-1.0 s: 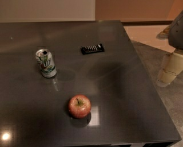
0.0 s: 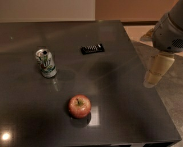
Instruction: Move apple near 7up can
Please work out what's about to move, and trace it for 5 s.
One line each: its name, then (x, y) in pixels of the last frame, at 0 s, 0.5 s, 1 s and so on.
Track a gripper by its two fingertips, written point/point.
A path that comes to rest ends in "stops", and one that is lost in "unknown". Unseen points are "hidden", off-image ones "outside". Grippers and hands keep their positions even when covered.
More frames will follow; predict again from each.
red apple: (79, 107) (79, 107) (79, 107) (79, 107) (79, 107) (79, 107) (79, 107) (78, 105) (77, 103) (74, 91) (69, 75)
robot gripper: (141, 39)/(148, 86) (125, 45)/(134, 91) (110, 53)/(122, 100) (97, 61)/(111, 110) (86, 68)/(102, 117) (79, 74)/(97, 122) (75, 79)/(94, 127) (74, 90)/(86, 118) (73, 92)/(82, 114) (71, 81)/(79, 101) (67, 66)/(74, 85)

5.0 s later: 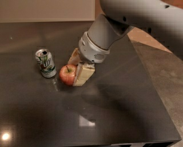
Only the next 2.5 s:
red apple: (69, 75) (66, 68) (65, 67) stops
robot gripper: (67, 66)/(74, 85) (65, 60)/(71, 78) (64, 60)/(69, 76) (64, 60)/(68, 76) stops

